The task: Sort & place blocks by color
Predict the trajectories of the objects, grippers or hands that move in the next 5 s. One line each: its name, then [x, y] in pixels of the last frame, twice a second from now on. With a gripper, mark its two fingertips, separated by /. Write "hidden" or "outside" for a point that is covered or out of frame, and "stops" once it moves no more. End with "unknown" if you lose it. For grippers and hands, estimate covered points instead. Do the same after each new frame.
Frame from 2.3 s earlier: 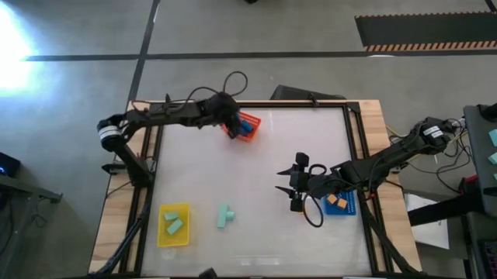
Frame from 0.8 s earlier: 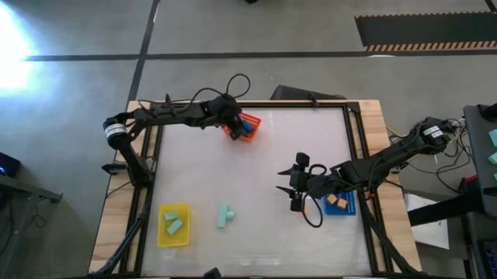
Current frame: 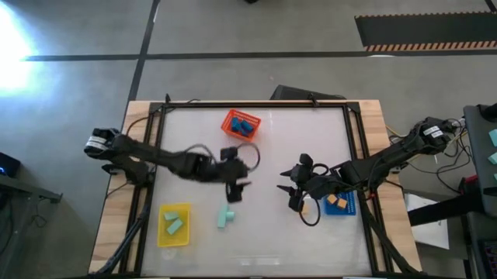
robot's left gripper: [250, 168]/[252, 179] [244, 191]/[244, 204] [239, 205]/[239, 218] stops
robot's right gripper: [278, 185]/[280, 176] [276, 204]/[278, 195] [306, 213]/[305, 203] [304, 216]/[303, 206] [305, 215]/[304, 209] [306, 218]/[305, 205] [307, 218]/[305, 206] [302, 214]/[302, 207] [311, 210]/[311, 204] [334, 195]/[336, 190] [333, 190]/[339, 181]

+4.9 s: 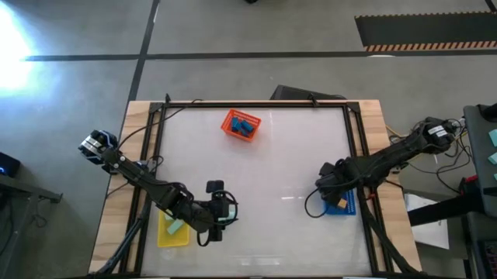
long mint green block: [222, 216] [222, 216] [222, 216] [224, 217] [227, 218] [227, 217] [228, 215] [230, 211] [223, 213] [197, 219] [178, 221]
robot's left gripper: [238, 205]/[238, 218] [235, 206]/[236, 219] [225, 213]/[227, 225] [221, 217]/[226, 227] [221, 217]/[228, 225] [217, 210]/[224, 220] [223, 206]/[227, 217] [223, 208]/[227, 218] [225, 208]/[227, 213] [183, 222]/[186, 227] [168, 224]/[174, 228]
robot's right gripper: [334, 190]/[339, 182] [320, 187]/[325, 178] [299, 189]/[303, 178] [291, 191]/[293, 179] [291, 191]/[292, 179] [290, 191]/[292, 179] [289, 195]/[290, 183] [286, 199]/[287, 187] stops

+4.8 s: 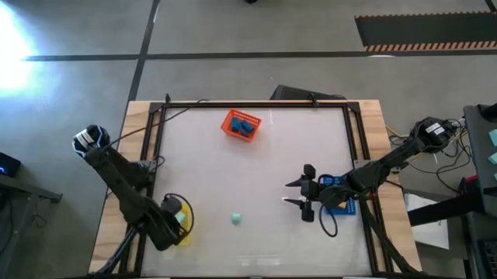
short mint green cylinder: [236, 219] [236, 219] [236, 219] [236, 219] hidden hidden hidden [244, 203] [245, 199] [230, 208] hidden
robot's left gripper: [170, 225]/[175, 230] [168, 223]/[173, 228] [171, 224]/[180, 232] [215, 218]/[218, 232] [238, 213]/[237, 227] [240, 213]/[239, 226] [238, 214]/[238, 221] [246, 200]/[247, 207] [248, 195]/[247, 202] [240, 201]/[238, 208] [185, 209]/[187, 215]
robot's right gripper: [285, 199]/[285, 188] [284, 200]/[285, 188] [284, 200]/[285, 188] [284, 200]/[284, 188] [284, 200]/[284, 188] [284, 200]/[284, 188] [283, 200]/[283, 188] [266, 214]/[266, 202] [250, 210]/[254, 199] [245, 207]/[251, 196] [248, 207]/[254, 196]

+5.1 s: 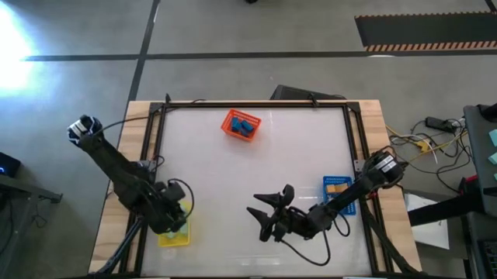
robot's left gripper: [180, 207]/[183, 213] [171, 213]/[176, 220] [211, 218]/[210, 231] [225, 176]/[224, 178] [205, 153]/[205, 153] [196, 154]/[196, 155] stops
robot's right gripper: [248, 206]/[254, 196] [248, 206]/[254, 195] [262, 196]/[266, 184] [296, 150]/[301, 139] [314, 137]/[321, 127] [317, 141]/[323, 131] [318, 147]/[323, 136] [316, 162]/[318, 150] [316, 177]/[314, 166] stops

